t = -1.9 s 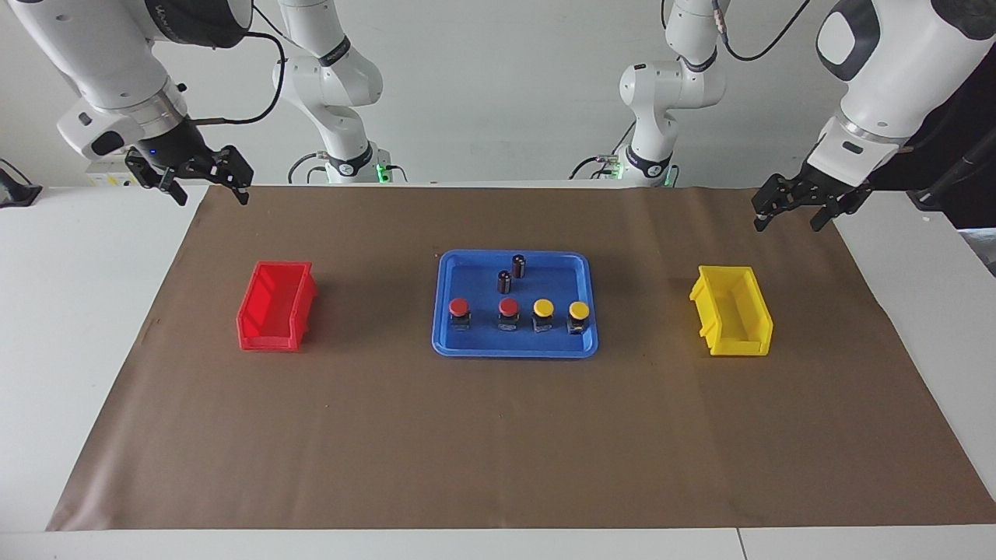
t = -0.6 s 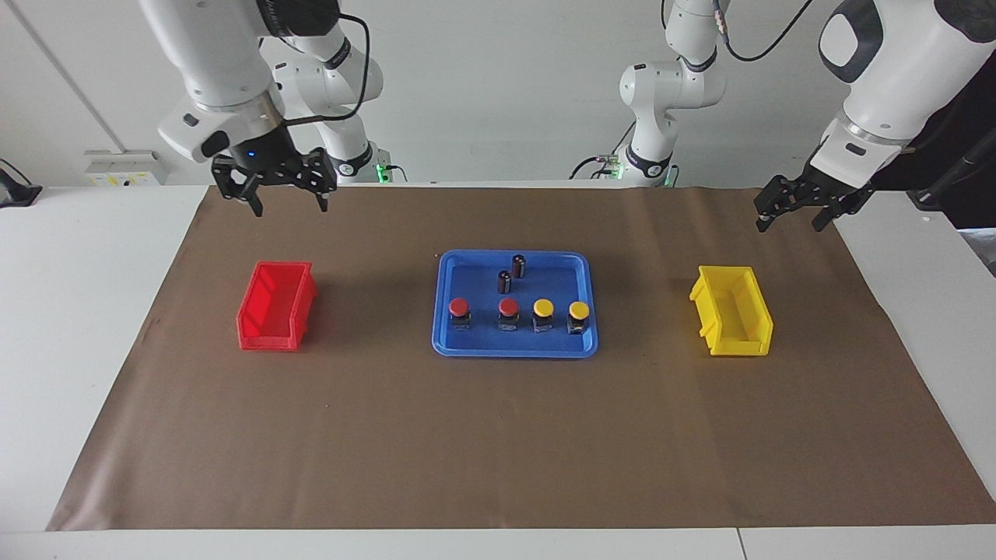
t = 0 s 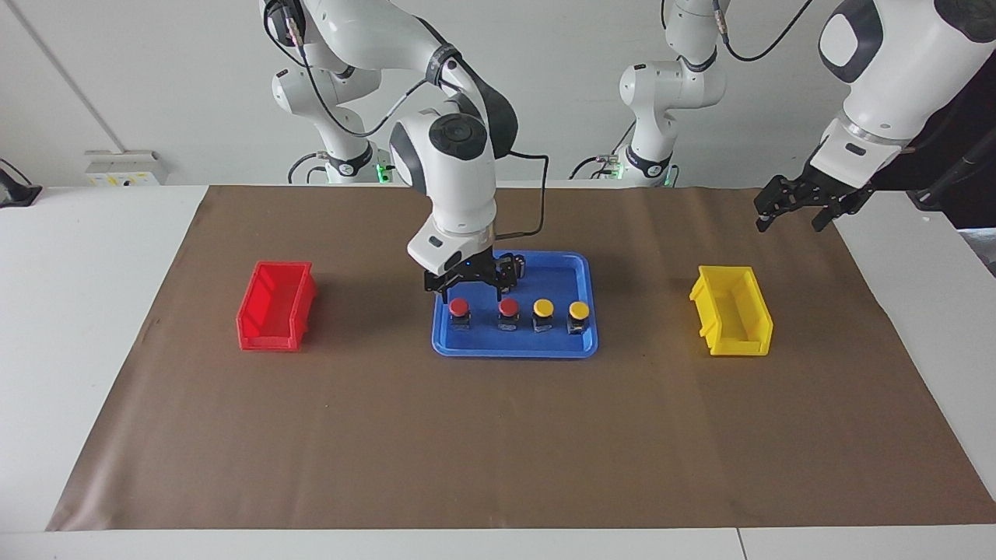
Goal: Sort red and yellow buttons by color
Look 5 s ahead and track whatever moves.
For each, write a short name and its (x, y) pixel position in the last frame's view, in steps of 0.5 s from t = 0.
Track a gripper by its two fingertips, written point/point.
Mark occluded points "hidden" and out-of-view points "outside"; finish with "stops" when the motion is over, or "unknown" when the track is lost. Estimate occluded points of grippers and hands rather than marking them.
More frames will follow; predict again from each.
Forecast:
red button: (459, 313) (459, 313) (459, 313) (459, 313) (451, 301) (309, 277) (279, 285) (274, 285) (280, 289) stops
yellow button: (577, 317) (577, 317) (577, 317) (577, 317) (577, 317) (577, 317) (577, 317) (578, 318) (579, 319) (591, 303) (719, 286)
robot's left gripper: (764, 228)/(816, 227) (764, 228)/(816, 227) (764, 228)/(816, 227) (764, 228)/(816, 227) (764, 228)/(816, 227) (724, 241)/(772, 235) (590, 274)/(629, 265) (568, 311)/(598, 302) (572, 315)/(588, 310) (586, 300)/(603, 294) (720, 280)/(740, 277)
robot's right gripper: (447, 301)/(496, 298) (442, 307)/(485, 305) (439, 306)/(476, 303) (443, 312)/(473, 309) (442, 301)/(462, 300) (292, 272)/(314, 270) (266, 281)/(287, 278) (260, 284)/(280, 281) (270, 290)/(289, 286) stops

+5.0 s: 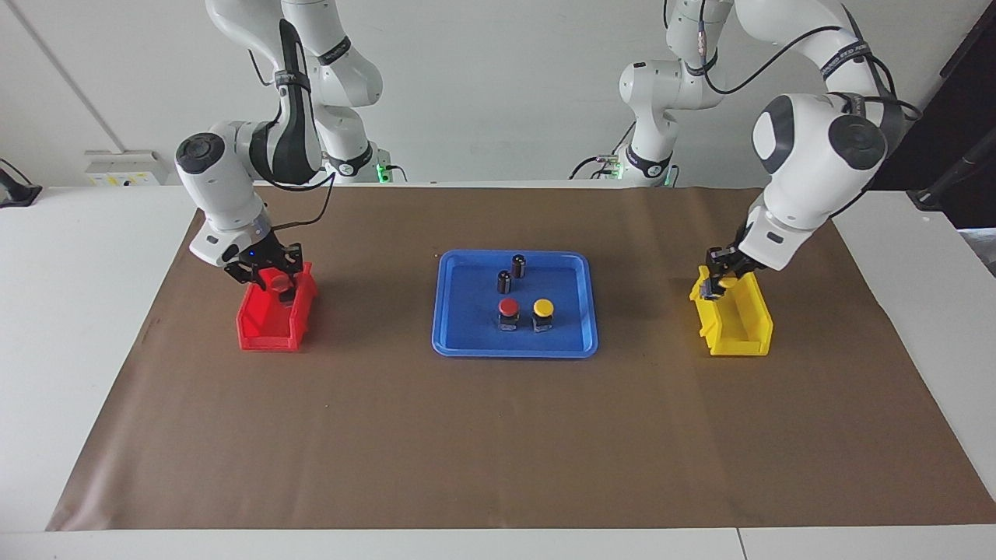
red button: (507, 314) (507, 314) (507, 314) (507, 314) (507, 314) (507, 314) (504, 317) (409, 303) (295, 300) (259, 308) (268, 313)
yellow button: (542, 314) (542, 314) (542, 314) (542, 314) (542, 314) (542, 314) (542, 314) (542, 314) (542, 314) (548, 318) (638, 295)
robot's left gripper: (715, 280)/(734, 278) (753, 277)/(772, 276) (733, 285)/(750, 284) (723, 287)/(748, 285) (753, 255)/(795, 253) (672, 272)/(717, 267) (622, 289)/(664, 282) (594, 292)/(635, 283) (523, 305)/(562, 294) (535, 316)/(552, 310) (608, 294)/(626, 288)
robot's right gripper: (266, 289)/(293, 283) (251, 277)/(284, 270) (404, 277)/(456, 273) (486, 299)/(532, 297) (486, 312)/(525, 310) (486, 315)/(521, 314) (497, 314)/(517, 313) (430, 308)/(451, 307) (252, 296)/(274, 291) (241, 309)/(263, 304) (258, 313)/(278, 308)

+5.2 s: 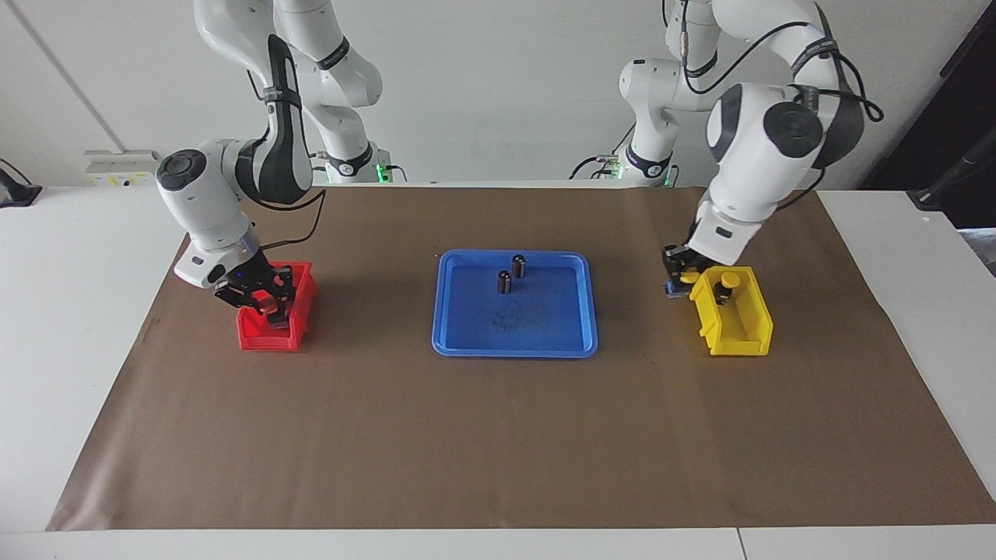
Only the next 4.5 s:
yellow button: (682, 283) (771, 287) (754, 305) (746, 313) (740, 318) stops
robot's left gripper: (675, 279)/(694, 275) (767, 287)/(786, 286) (750, 302)/(768, 301) (743, 308)/(761, 307) (728, 317)/(746, 315) (726, 318)/(744, 316) (723, 318)/(751, 316) (738, 303)/(769, 301) (783, 229)/(833, 228) unknown
robot's right gripper: (263, 313)/(282, 308) (258, 314)/(285, 308) (224, 286)/(272, 274) (181, 214)/(239, 206) (161, 209)/(221, 206) (155, 205)/(216, 202) stops

